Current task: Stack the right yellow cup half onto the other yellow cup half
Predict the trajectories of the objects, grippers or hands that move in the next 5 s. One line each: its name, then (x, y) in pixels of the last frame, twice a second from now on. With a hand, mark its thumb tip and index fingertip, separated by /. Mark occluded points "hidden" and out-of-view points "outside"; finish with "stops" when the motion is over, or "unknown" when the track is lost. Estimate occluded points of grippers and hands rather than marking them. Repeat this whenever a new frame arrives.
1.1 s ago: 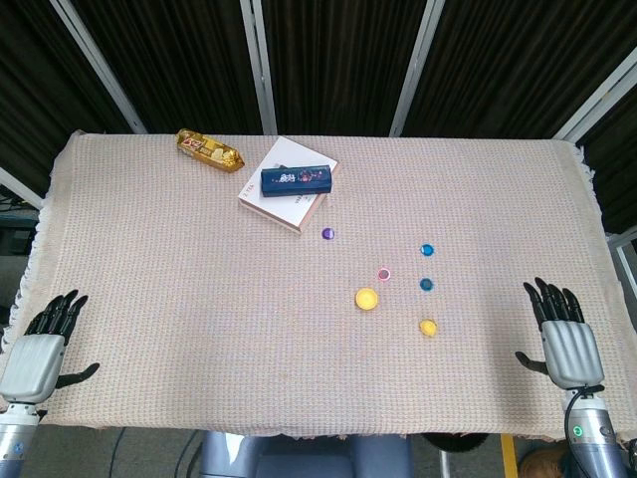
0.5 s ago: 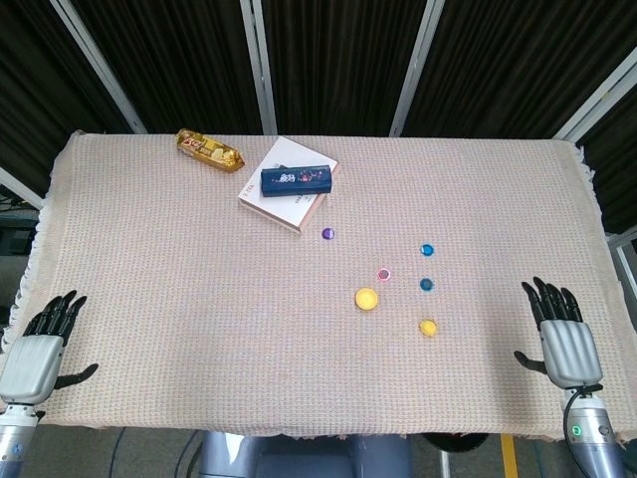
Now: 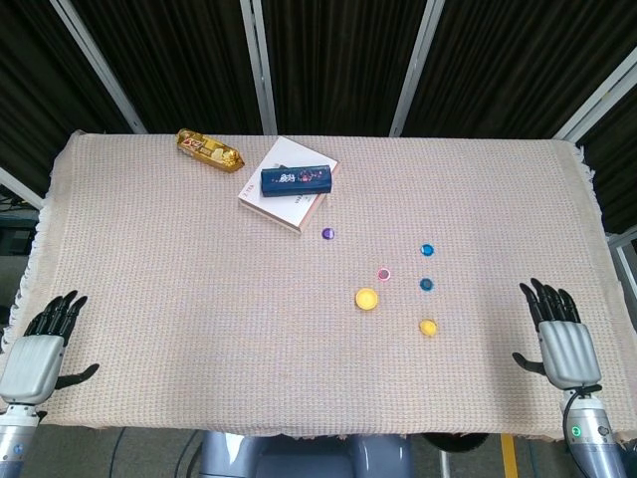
small yellow cup half: (428, 328) (428, 328) (428, 328) (428, 328) (428, 328) (428, 328) (429, 327) (432, 327) (431, 326) (423, 322) (395, 314)
right robot hand: (514, 355)/(521, 285) (499, 356)/(499, 289) (433, 348)/(429, 298) (412, 343)/(408, 310) (415, 342)/(412, 318) (416, 340)/(414, 320) (421, 336)/(418, 312) (430, 336)/(426, 314) (429, 335)/(427, 318) (421, 331)/(418, 314) (394, 322)/(389, 305)

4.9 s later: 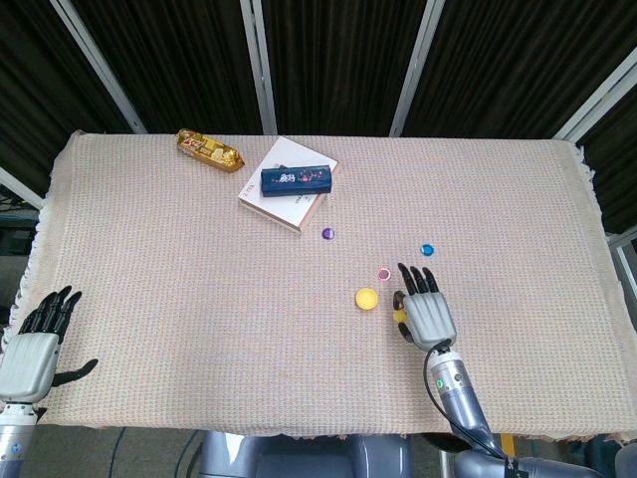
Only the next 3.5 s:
small yellow cup half: (401, 317) (374, 306) (368, 302) stops
right robot hand: (400, 325)/(396, 308) (373, 314)/(368, 298) (369, 309)/(363, 294) (366, 308)/(360, 293) (364, 311)/(359, 295) (363, 311)/(356, 290) (382, 319)/(364, 266) (463, 324)/(450, 256)

